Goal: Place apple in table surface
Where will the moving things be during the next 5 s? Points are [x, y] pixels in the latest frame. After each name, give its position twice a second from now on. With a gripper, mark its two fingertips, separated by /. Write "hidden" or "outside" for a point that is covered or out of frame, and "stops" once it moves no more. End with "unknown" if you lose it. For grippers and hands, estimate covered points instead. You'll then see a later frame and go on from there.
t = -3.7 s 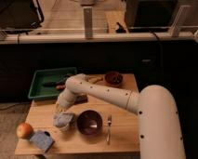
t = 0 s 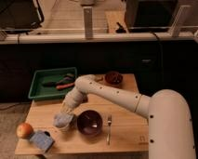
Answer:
robot's right gripper: [62, 115]/[59, 109] [55, 120]/[44, 104] [49, 120]/[37, 103] [43, 122]/[31, 105] [34, 124]/[20, 110] [29, 128]/[13, 115] [28, 133]/[12, 121] [29, 134]/[13, 123] [29, 135]/[13, 123] [29, 132]/[14, 120] [26, 132]/[11, 121]

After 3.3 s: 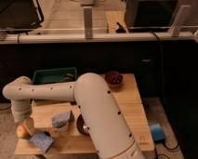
red-yellow apple: [25, 131] [25, 131] [25, 131] [25, 131] [23, 131] [21, 131] [21, 132] [23, 128] [32, 126] [46, 120] [46, 111]
light blue cup: [29, 134] [29, 134] [29, 134] [29, 134] [28, 134] [27, 135] [27, 135] [26, 131] [35, 128] [49, 122] [48, 113]
robot's right gripper: [29, 134]/[13, 122] [29, 134]/[13, 123] [30, 134]/[14, 121] [29, 132]/[13, 120] [25, 133]/[8, 122] [21, 133]/[12, 127] [19, 132]/[18, 131] [21, 128]/[20, 127] [29, 125]/[28, 124] [44, 119]/[43, 118] [44, 109]/[44, 108]

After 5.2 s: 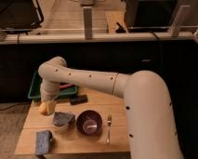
red-yellow apple: [46, 108] [46, 107] [45, 105] [54, 107] [69, 109] [86, 111] [99, 111] [105, 108] [108, 103] [110, 99] [108, 100]
light blue cup: [48, 110] [47, 113] [43, 114] [39, 112] [37, 111] [36, 110] [35, 110] [34, 109] [33, 109] [32, 108] [32, 108]
robot's right gripper: [44, 107]/[44, 106] [44, 107]/[43, 106] [43, 104]/[42, 102] [52, 106]/[51, 105] [68, 108]/[68, 106] [87, 110]/[87, 108] [98, 109]/[98, 108] [108, 105]/[109, 104] [110, 102]/[110, 100] [109, 103]/[110, 90] [107, 105]/[107, 87]

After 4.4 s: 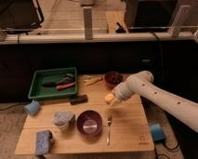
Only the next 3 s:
red-yellow apple: [111, 99] [109, 100] [106, 100] stops
robot's right gripper: [110, 102]/[111, 92] [107, 105]/[108, 87] [105, 105]/[104, 88] [104, 105]/[102, 88] [103, 105]/[98, 89] [103, 107]/[97, 91] [103, 107]/[97, 91]

